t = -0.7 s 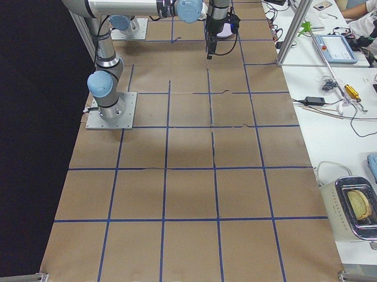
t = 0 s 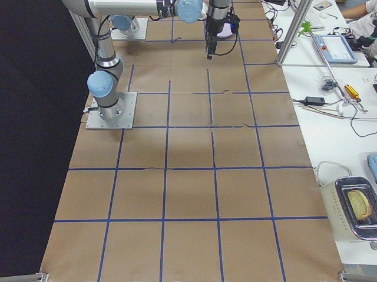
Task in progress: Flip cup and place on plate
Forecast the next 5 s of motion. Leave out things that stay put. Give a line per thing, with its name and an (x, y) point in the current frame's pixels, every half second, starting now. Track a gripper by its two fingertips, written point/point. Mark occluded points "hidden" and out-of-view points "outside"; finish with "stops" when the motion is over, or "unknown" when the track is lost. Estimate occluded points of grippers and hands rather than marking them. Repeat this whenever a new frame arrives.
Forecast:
white cup: (203, 11) (203, 11) (203, 11) (203, 11) (203, 11) (203, 11) (203, 11) (204, 6) (206, 2) (220, 6) (225, 12)
right gripper: outside outside outside outside outside (203, 15)/(203, 8) (203, 14)/(203, 9) (204, 9)/(204, 4) (206, 4)/(206, 0) (218, 7)/(223, 5) (221, 13)/(229, 12)

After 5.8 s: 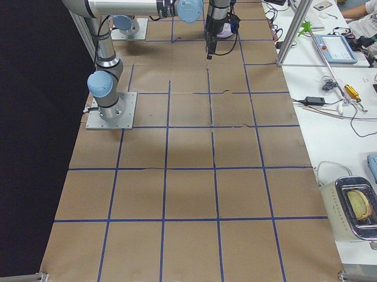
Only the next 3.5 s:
right gripper: (220, 25)/(229, 25) (220, 27)/(229, 27) (219, 16)/(230, 15) (218, 9)/(231, 9) outside outside outside outside

